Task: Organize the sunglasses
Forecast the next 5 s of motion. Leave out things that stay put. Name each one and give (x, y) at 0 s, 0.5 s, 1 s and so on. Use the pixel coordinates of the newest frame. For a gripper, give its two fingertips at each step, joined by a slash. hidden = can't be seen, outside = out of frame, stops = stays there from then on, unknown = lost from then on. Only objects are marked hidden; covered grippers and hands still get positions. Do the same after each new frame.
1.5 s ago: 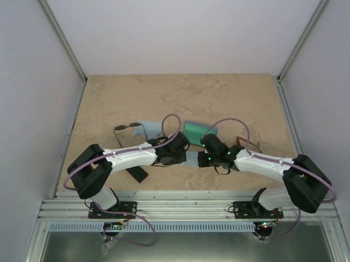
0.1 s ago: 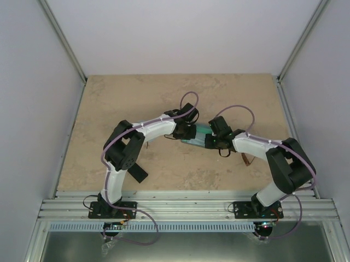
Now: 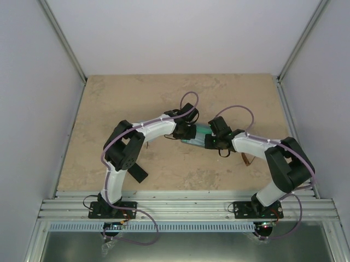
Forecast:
robot's left gripper: (189, 136)/(189, 136) (185, 135)/(189, 135) (193, 136)/(194, 136) (186, 136)/(187, 136) (190, 135)/(192, 135) (190, 138)/(192, 138) (188, 137)/(190, 137) (186, 130)/(189, 130) (156, 126)/(162, 124) (116, 140)/(122, 135) (112, 140)/(116, 135)
robot's right gripper: (209, 142)/(209, 142) (209, 140)/(214, 141) (208, 141)/(210, 141) (209, 141)/(212, 141) (207, 137)/(211, 137) (206, 140)/(210, 140) (204, 136)/(214, 137) (204, 138)/(210, 138) (204, 142)/(212, 142) (203, 135)/(213, 135) (202, 134)/(212, 134)

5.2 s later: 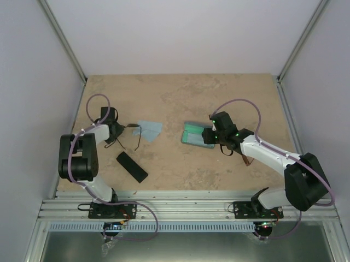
dark aviator sunglasses: (127, 132) (129, 132) (141, 126) (152, 122) (155, 125) (155, 128) (154, 127) (153, 121) (154, 112) (158, 109) (162, 107)
robot's left gripper: (113, 135)/(116, 132) (116, 132)/(116, 132) (129, 118)/(129, 118) (151, 106)/(151, 106) (156, 106)/(156, 106) (156, 111)/(156, 111) (155, 111)/(156, 111) (153, 113)/(156, 118) (146, 117)/(150, 126) (144, 118)/(148, 126) (148, 103)/(152, 104)
robot's right gripper: (202, 134)/(212, 134) (202, 133)/(211, 133) (196, 132)/(205, 130) (178, 127)/(185, 122) (157, 127)/(160, 123) (157, 127)/(158, 125) (158, 129)/(158, 129) (158, 122)/(158, 122) (158, 109)/(158, 108) (166, 96)/(166, 96) (169, 112)/(169, 111)

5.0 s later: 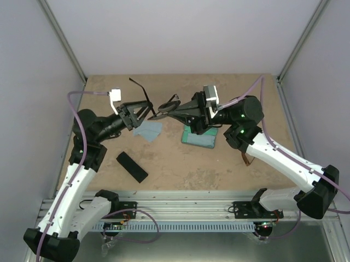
dark aviator sunglasses: (162, 106) (164, 105) (166, 104) (167, 104) hidden hidden hidden hidden hidden (199, 137) (199, 137)
robot's left gripper: (148, 102)/(152, 104) (152, 102)/(153, 109) (131, 97)/(139, 100) (110, 104)/(121, 101) (113, 113)/(124, 110) (115, 116)/(126, 112) (117, 117)/(128, 113) (117, 117)/(129, 114) (118, 118)/(129, 114) (120, 118)/(132, 114) (147, 133)/(153, 130)
robot's right gripper: (169, 112)/(169, 111) (158, 115)/(158, 114) (167, 110)/(167, 109) (178, 113)/(178, 112) (188, 131)/(188, 131) (194, 138)/(194, 138) (197, 141)/(197, 141) (199, 142)/(200, 142) (199, 143)/(201, 137) (198, 139)/(201, 130) (213, 111)/(223, 107)

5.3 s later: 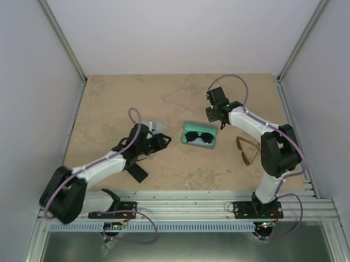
blue-grey glasses case with green lining: (200, 135) (200, 135) (199, 137) (199, 140) (199, 141) (199, 141) (196, 139) (188, 132) (184, 125) stops
robot's left gripper: (166, 141)/(171, 139) (187, 146)/(188, 146) (189, 146)/(189, 146) (190, 144)/(190, 144) (178, 136)/(181, 134) (150, 136)/(161, 129) (142, 140)/(155, 133) (141, 141)/(154, 134) (136, 141)/(149, 132) (116, 124)/(129, 113) (109, 126)/(123, 114)
robot's right gripper: (211, 113)/(220, 110) (208, 121)/(217, 118) (204, 125)/(213, 122) (195, 137)/(204, 133) (191, 135)/(209, 129) (200, 150)/(218, 144) (196, 158)/(212, 154) (190, 144)/(202, 142) (189, 132)/(204, 129) (148, 165)/(162, 153) (134, 182)/(144, 168)

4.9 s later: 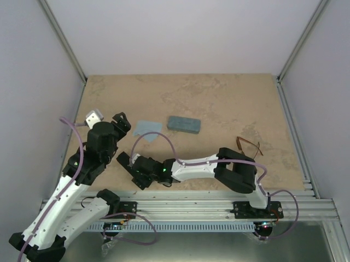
black folding glasses case: (132, 167) (132, 166) (161, 153) (171, 155) (169, 156) (168, 157) (168, 156) (168, 154) stops
robot's left gripper: (109, 126)/(123, 114) (110, 127)/(124, 114) (130, 138)/(143, 128) (153, 154)/(160, 147) (159, 154)/(162, 150) (159, 157)/(163, 152) (165, 161)/(170, 155) (169, 162)/(174, 157) (166, 162)/(171, 157) (160, 158)/(169, 152) (144, 151)/(154, 144)
robot's right gripper: (134, 181)/(145, 166) (137, 180)/(145, 170) (163, 166)/(172, 159) (172, 167)/(180, 163) (171, 167)/(177, 164) (170, 168)/(177, 165) (170, 170)/(176, 167) (169, 166)/(180, 162) (180, 159)/(192, 156) (184, 152)/(192, 150) (180, 152)/(190, 147)

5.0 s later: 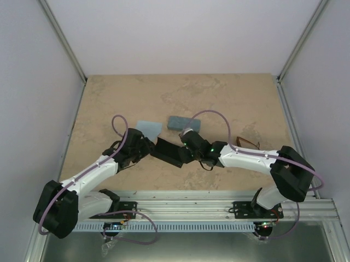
black folding glasses case: (168, 152) (169, 151) (169, 150) (171, 147) (175, 142) (177, 139) stops
unevenly folded light blue cloth: (148, 130) (148, 130) (148, 130) (148, 130) (148, 130) (148, 131) (148, 135) (147, 145) (145, 153) (145, 154) (155, 163)
robot's left gripper: (144, 151)/(153, 144) (133, 140)/(141, 134) (132, 141)/(140, 134) (131, 140)/(138, 133) (130, 140)/(138, 133) (136, 137)/(141, 132) (140, 133)/(140, 133) (139, 156)/(140, 155) (130, 144)/(133, 142) (132, 145)/(135, 142) (138, 146)/(142, 143)
robot's right gripper: (179, 152)/(189, 148) (160, 165)/(167, 160) (157, 165)/(164, 161) (163, 157)/(171, 154) (172, 153)/(181, 151) (174, 150)/(182, 147) (176, 149)/(184, 146) (164, 162)/(170, 157) (149, 165)/(152, 162) (146, 163)/(149, 162) (164, 178)/(166, 175)

